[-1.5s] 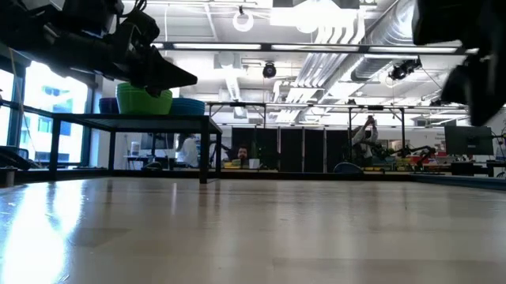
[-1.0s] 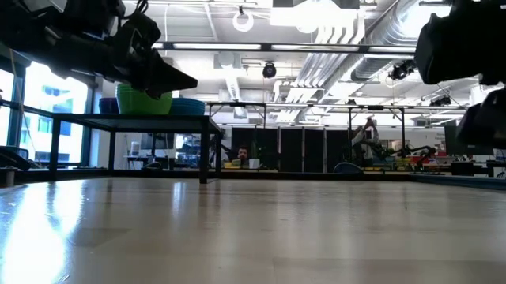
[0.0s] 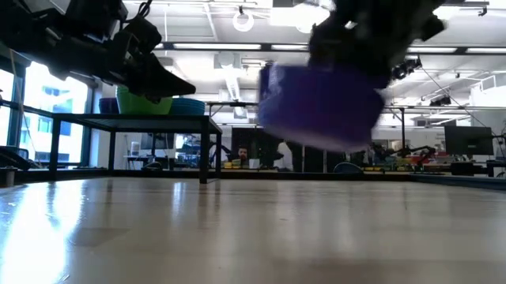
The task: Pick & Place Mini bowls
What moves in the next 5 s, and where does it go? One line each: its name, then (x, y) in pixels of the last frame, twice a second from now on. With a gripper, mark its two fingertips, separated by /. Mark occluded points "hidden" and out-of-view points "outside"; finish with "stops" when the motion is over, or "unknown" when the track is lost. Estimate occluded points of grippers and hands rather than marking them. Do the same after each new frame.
purple mini bowl: (321, 108) (282, 132) (244, 156) (220, 166) (213, 171) (213, 174) (213, 174) (213, 174) (210, 174) (215, 160) (211, 82)
robot's left gripper: (195, 88)/(195, 88) (195, 89)/(195, 89) (195, 90)/(195, 90) (193, 95)/(193, 95) (194, 93)/(194, 93) (196, 92)/(196, 92) (197, 99)/(195, 96) (210, 136)/(204, 135) (204, 174)/(197, 176) (209, 154)/(208, 154) (207, 61)/(207, 61)
robot's right gripper: (326, 119)/(326, 120) (250, 149)/(251, 150) (223, 137)/(227, 141) (226, 147)/(226, 147) (231, 152)/(231, 152) (243, 122)/(243, 122) (269, 110)/(269, 110) (321, 90)/(321, 90) (328, 86)/(328, 86) stops

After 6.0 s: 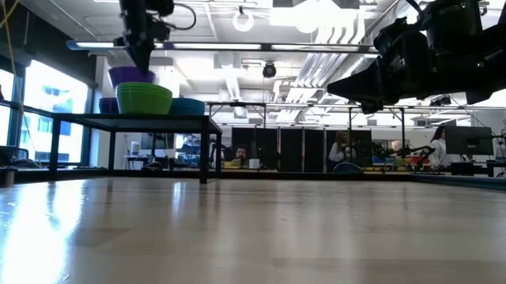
purple mini bowl: (132, 80) (124, 93) (120, 101) stops
stack of green bowls: (144, 99) (144, 99) (144, 99) (144, 99) (144, 99) (145, 99) (152, 97) (152, 95) (156, 99) stops
robot's left gripper: (146, 73)/(146, 73) (139, 93)/(139, 93) (135, 99)/(137, 99) (135, 78)/(140, 78) (183, 69)/(183, 69) (193, 74)/(193, 74) (180, 74)/(180, 74) (165, 75)/(165, 75) (148, 73)/(148, 73) (137, 76)/(137, 76) (140, 78)/(140, 78)
robot's right gripper: (328, 87)/(328, 87) (329, 90)/(329, 90) (329, 90)/(329, 90) (329, 90)/(329, 90) (329, 90)/(329, 90) (340, 92)/(340, 92) (364, 86)/(364, 86) (382, 79)/(382, 79) (386, 80)/(386, 80) stops

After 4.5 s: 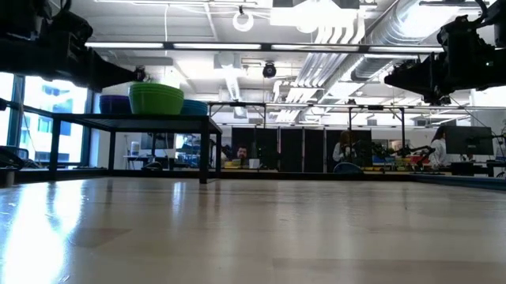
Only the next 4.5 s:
robot's right gripper: (386, 81)/(386, 81) (386, 82)/(386, 82) (386, 83)/(386, 83) (384, 92)/(384, 92) stops

